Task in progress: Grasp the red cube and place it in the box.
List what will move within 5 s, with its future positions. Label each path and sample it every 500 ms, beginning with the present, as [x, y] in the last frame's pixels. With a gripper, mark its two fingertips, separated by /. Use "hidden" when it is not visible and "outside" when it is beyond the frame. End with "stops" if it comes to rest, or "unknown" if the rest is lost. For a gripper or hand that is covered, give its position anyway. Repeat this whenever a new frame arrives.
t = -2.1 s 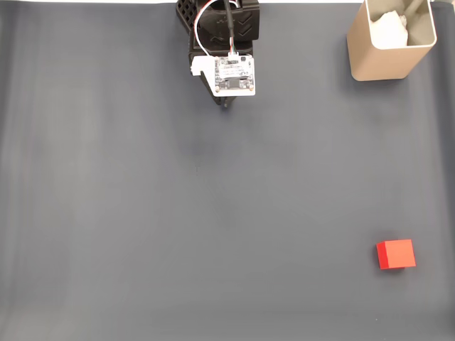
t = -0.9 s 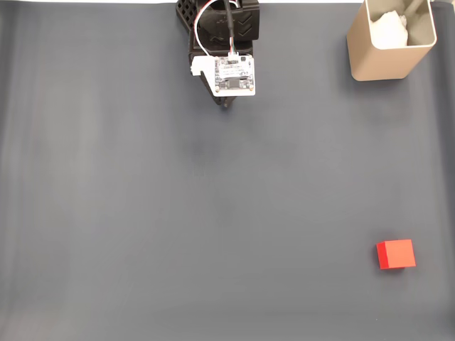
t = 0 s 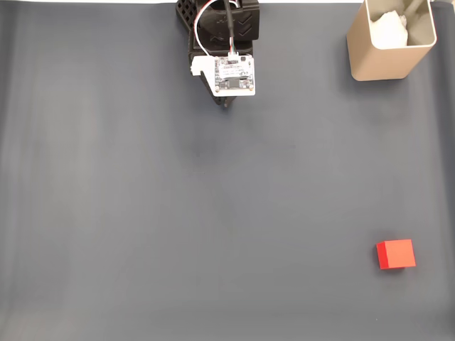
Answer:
black robot gripper: [220, 104]/[226, 107] [220, 104]/[226, 107] [220, 104]/[226, 107] [221, 114]/[229, 116] [223, 124]/[231, 126] [230, 135]/[239, 137] [254, 146]/[264, 146] [306, 144]/[316, 141] [359, 141]/[368, 136] [378, 169]/[389, 166] [392, 198]/[407, 194]

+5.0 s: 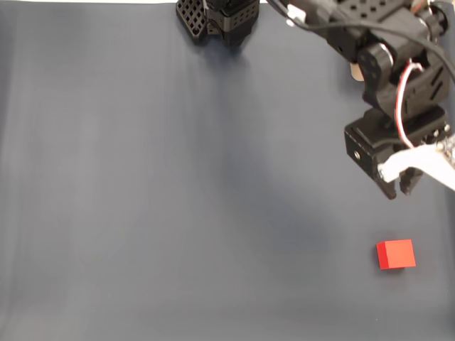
black robot gripper: [392, 198]/[407, 194] [380, 223]/[410, 215] [379, 242]/[418, 231] [386, 254]/[425, 241] [385, 261]/[425, 246] [384, 267]/[424, 251] [382, 270]/[422, 253] [375, 265]/[415, 251] [376, 265]/[416, 250] [381, 262]/[419, 247] [385, 260]/[422, 245]

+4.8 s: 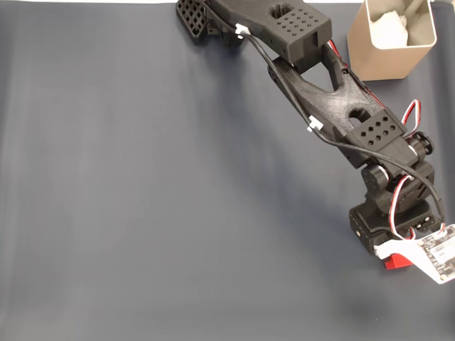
red cube: [400, 254] [403, 253] [408, 250] [410, 249] [406, 249] [402, 250] [401, 243] [392, 211] [385, 167] [394, 117] [412, 78]
black robot gripper: [384, 261]/[421, 245] [387, 259]/[423, 244] [392, 256]/[428, 240] [395, 254]/[429, 238] [392, 255]/[423, 240] [389, 255]/[416, 242] [387, 249]/[415, 235] [377, 217]/[406, 203] [371, 174]/[401, 158] [382, 127]/[409, 105] [403, 89]/[423, 63]

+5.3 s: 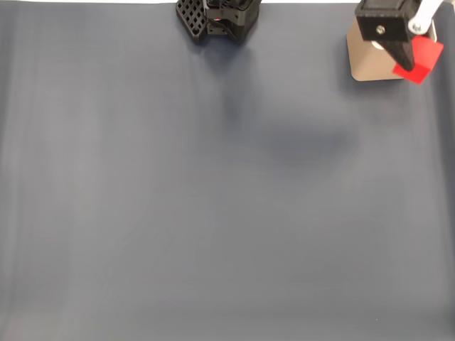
red cube: [418, 58] [420, 26] [426, 3] [424, 0] [415, 0] [397, 20] [385, 35] [385, 35] hidden hidden hidden
black robot gripper: [411, 70]/[427, 44] [416, 38]/[427, 15] [425, 12]/[430, 0] [423, 5]/[428, 0] outside outside outside [400, 45]/[407, 36] [339, 94]/[347, 86] [284, 121]/[293, 116] [243, 127]/[252, 126]

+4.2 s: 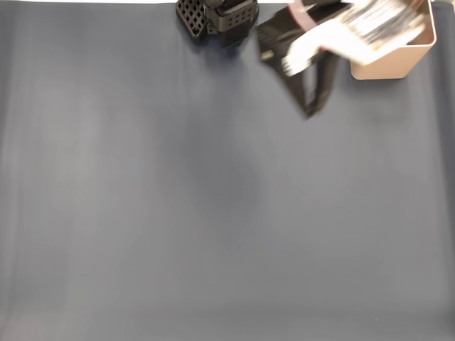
black robot gripper: [308, 118]/[318, 111] [268, 124]/[277, 120] [227, 129]/[236, 129] [213, 127]/[221, 129] [217, 120]/[224, 121] [219, 112]/[226, 114] [218, 104]/[225, 106] stops

